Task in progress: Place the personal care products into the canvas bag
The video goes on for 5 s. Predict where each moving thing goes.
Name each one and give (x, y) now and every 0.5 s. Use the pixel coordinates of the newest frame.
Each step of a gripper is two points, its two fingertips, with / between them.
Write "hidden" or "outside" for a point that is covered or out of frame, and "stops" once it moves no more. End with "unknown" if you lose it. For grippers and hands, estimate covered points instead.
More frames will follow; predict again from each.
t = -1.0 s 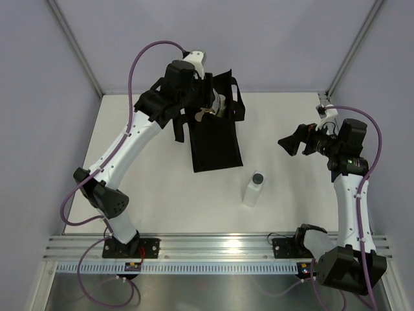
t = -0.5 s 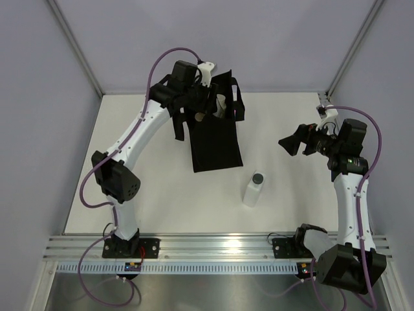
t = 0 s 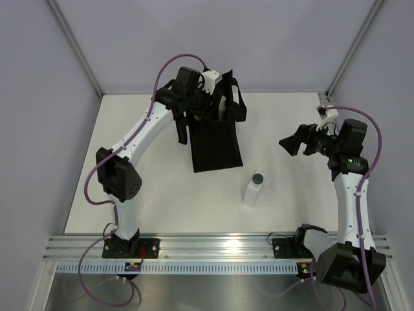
white bottle with dark cap: (254, 189) (254, 189) (254, 189) (254, 189) (254, 190) (256, 193) (230, 159) (195, 88) (220, 100) (217, 115) hidden
robot's left gripper: (205, 109)/(218, 116) (204, 95)/(222, 106) (170, 95)/(193, 108) (149, 162)/(170, 170) (151, 171)/(171, 178) (152, 171)/(171, 178) (152, 171)/(171, 177) (153, 170)/(172, 175) (155, 169)/(174, 175) stops
robot's right gripper: (280, 141)/(297, 137) (275, 148)/(289, 139) (274, 169)/(276, 143) (263, 198)/(252, 175) (267, 201)/(255, 181) (263, 197)/(257, 185) (237, 165)/(237, 152) (196, 87)/(203, 76) (222, 99)/(230, 90) (218, 116)/(224, 107) (211, 122)/(220, 107)

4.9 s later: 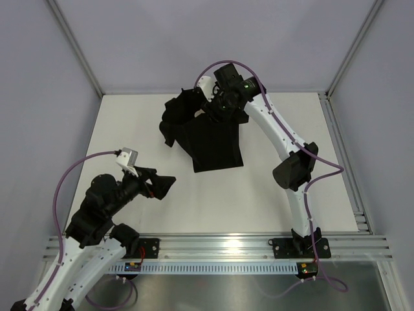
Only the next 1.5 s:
robot's left gripper: (157, 170)/(175, 177) (157, 170)/(175, 177) (153, 166)/(173, 171) (140, 166)/(163, 170)
robot's right gripper: (214, 124)/(221, 113) (209, 109)/(221, 89) (279, 91)/(306, 80) (293, 150)/(319, 148)

